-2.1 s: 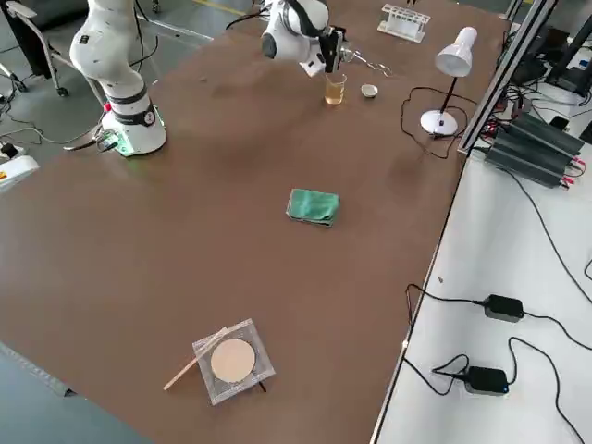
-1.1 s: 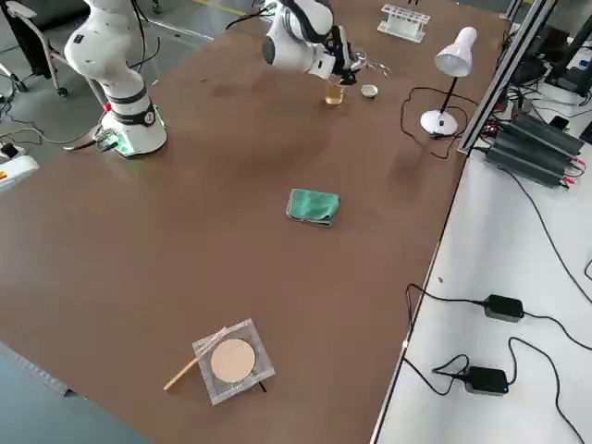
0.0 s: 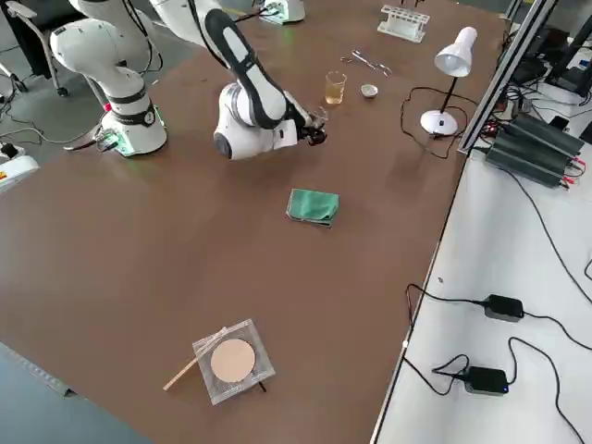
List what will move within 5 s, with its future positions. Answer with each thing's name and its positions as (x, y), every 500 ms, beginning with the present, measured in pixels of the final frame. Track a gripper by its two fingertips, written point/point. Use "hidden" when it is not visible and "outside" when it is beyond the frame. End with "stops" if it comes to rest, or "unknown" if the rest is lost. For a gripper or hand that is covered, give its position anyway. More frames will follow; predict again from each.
empty clear glass beaker: (316, 122) (298, 141) (279, 159) (263, 175) (257, 178) (253, 180) (248, 182) stops
robot's left gripper: outside/(416, 1) outside outside outside outside outside outside outside outside outside outside
robot's right gripper: (324, 126)/(316, 118) (296, 147)/(288, 140) (281, 164)/(272, 158) (275, 175)/(265, 169) (270, 177)/(260, 172) (261, 178)/(251, 172) (259, 180)/(248, 174) (259, 181)/(247, 174) (261, 184)/(243, 173) stops

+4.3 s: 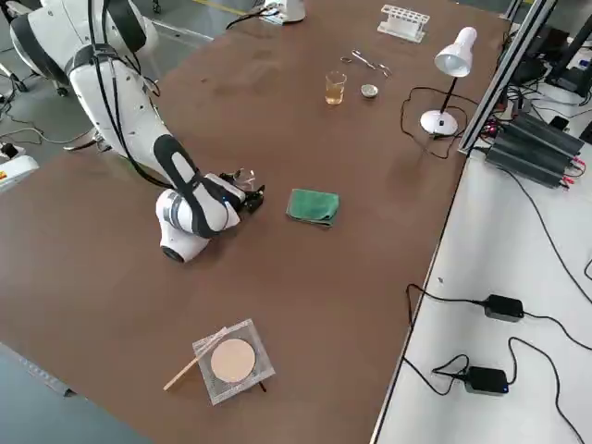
robot's right gripper: (263, 187)/(240, 173) (264, 186)/(241, 172) (267, 181)/(244, 167) (267, 180)/(243, 165) (264, 175)/(240, 161) (262, 173)/(238, 158) (271, 160)/(247, 141) (292, 138)/(272, 113) (316, 108)/(299, 78) (331, 86)/(323, 51) (325, 74)/(328, 42)

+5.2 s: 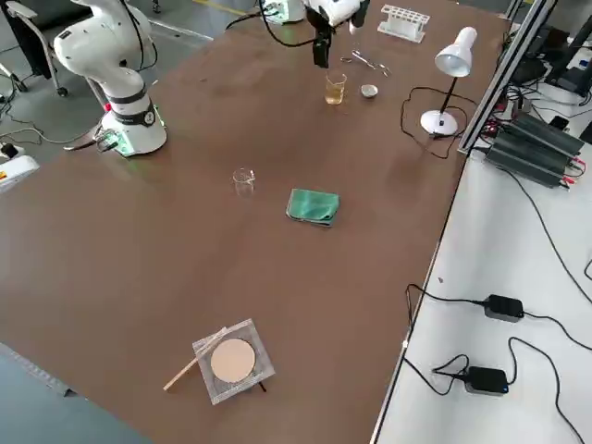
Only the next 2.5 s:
robot's right gripper: (324, 65)/(331, 35) (319, 43)/(328, 16) (293, 54)/(310, 30) (283, 58)/(307, 39) (286, 58)/(310, 39) (288, 57)/(311, 38)

